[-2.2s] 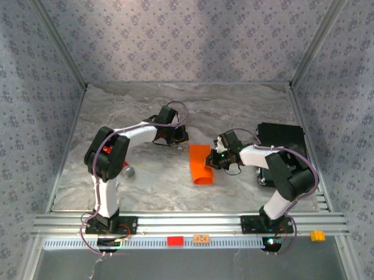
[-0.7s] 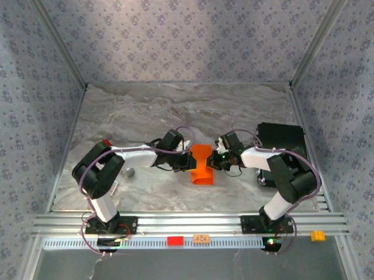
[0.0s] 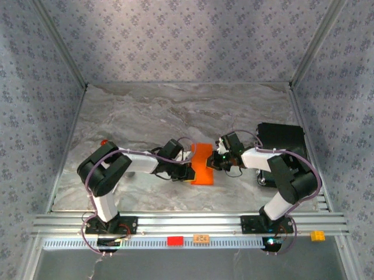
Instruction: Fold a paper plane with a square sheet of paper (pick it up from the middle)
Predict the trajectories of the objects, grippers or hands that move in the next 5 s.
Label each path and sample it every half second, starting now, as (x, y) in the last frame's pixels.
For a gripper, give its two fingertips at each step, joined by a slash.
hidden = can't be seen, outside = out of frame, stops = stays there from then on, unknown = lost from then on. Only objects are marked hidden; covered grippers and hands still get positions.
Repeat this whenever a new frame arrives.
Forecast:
robot's left gripper: (195, 179)/(195, 179) (197, 175)/(197, 175) (196, 184)/(197, 184) (195, 176)/(196, 176) (195, 175)/(196, 175) (193, 182)/(194, 182) (192, 182)/(193, 182) (195, 184)/(196, 184) (197, 172)/(198, 172) (198, 165)/(198, 165) (196, 164)/(197, 163)

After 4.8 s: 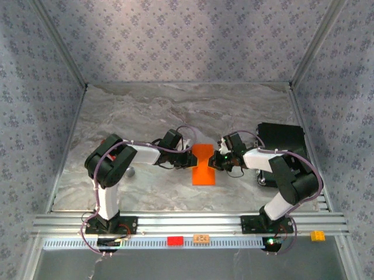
robot's left gripper: (197, 165)/(198, 165) (198, 156)/(199, 156) (197, 157)/(198, 157) (198, 152)/(199, 151) (198, 151)/(199, 151) (198, 151)/(199, 151) (198, 151)/(199, 151) (198, 151)/(199, 151) (199, 150)/(200, 150) (196, 137)/(202, 135) (190, 146)/(196, 145)
robot's right gripper: (209, 165)/(209, 166) (209, 165)/(210, 165) (209, 165)/(210, 165) (210, 165)/(210, 165) (212, 161)/(217, 163) (214, 178)/(221, 183) (211, 175)/(215, 179) (210, 168)/(215, 172) (211, 167)/(213, 169) (209, 164)/(211, 167) (210, 165)/(212, 166)

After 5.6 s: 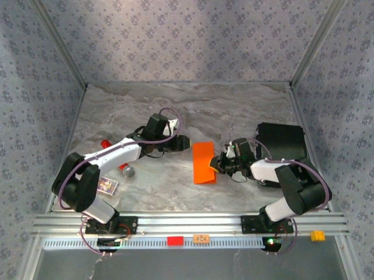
robot's left gripper: (183, 146)/(190, 145) (183, 149)/(190, 148) (186, 151)/(194, 152) (197, 166)/(205, 173) (203, 174)/(211, 186) (202, 171)/(209, 183) (204, 174)/(208, 181) (205, 176)/(205, 176) (200, 170)/(202, 172) (201, 149)/(203, 149) (200, 147)/(202, 147)
robot's right gripper: (209, 165)/(210, 166) (208, 163)/(208, 163) (206, 161)/(207, 162) (208, 160)/(209, 161) (208, 161)/(209, 162) (208, 161)/(209, 162) (209, 161)/(209, 161) (211, 158)/(212, 160) (213, 159)/(216, 161) (212, 162)/(214, 165) (211, 164)/(214, 166)

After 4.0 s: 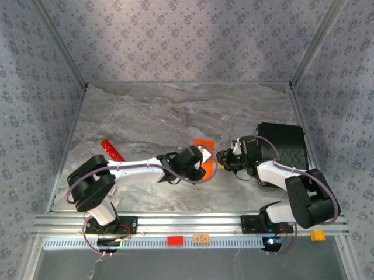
robot's left gripper: (199, 170)/(202, 172) (201, 149)/(203, 149) (200, 147)/(201, 147) (199, 147)/(201, 147) (199, 147)/(201, 147) (199, 147)/(201, 147) (197, 148)/(203, 147) (197, 156)/(203, 158) (193, 159)/(199, 160) (194, 161)/(198, 162) (195, 169)/(197, 169)
robot's right gripper: (213, 159)/(216, 161) (212, 162)/(214, 165) (211, 164)/(214, 166) (209, 164)/(213, 168) (207, 162)/(210, 165) (206, 159)/(208, 162) (207, 161)/(208, 162) (207, 161)/(208, 162) (207, 163)/(208, 164) (204, 162)/(206, 164) (204, 161)/(206, 163)

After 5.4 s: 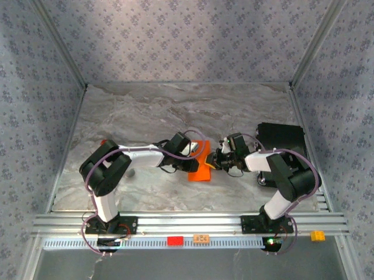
robot's left gripper: (194, 168)/(197, 169) (194, 169)/(197, 169) (196, 164)/(203, 168) (200, 174)/(209, 186) (200, 172)/(207, 181) (203, 175)/(204, 177) (200, 172)/(200, 172) (200, 169)/(200, 169) stops
robot's right gripper: (205, 162)/(206, 163) (205, 164)/(207, 165) (205, 160)/(206, 160) (205, 159)/(206, 160) (205, 159)/(206, 160) (206, 159)/(207, 160) (211, 156)/(214, 159) (210, 165)/(211, 166) (205, 164)/(205, 165) stops

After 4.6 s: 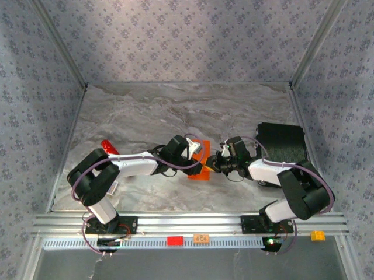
robot's left gripper: (199, 167)/(202, 169) (200, 168)/(200, 168) (200, 167)/(200, 167) (200, 168)/(200, 168) (202, 167)/(202, 167) (200, 166)/(200, 166) (196, 165)/(196, 165) stops
robot's right gripper: (205, 164)/(205, 165) (205, 165)/(205, 165) (206, 172)/(207, 173) (211, 172)/(212, 172) (208, 167)/(209, 168) (209, 171)/(209, 171) stops

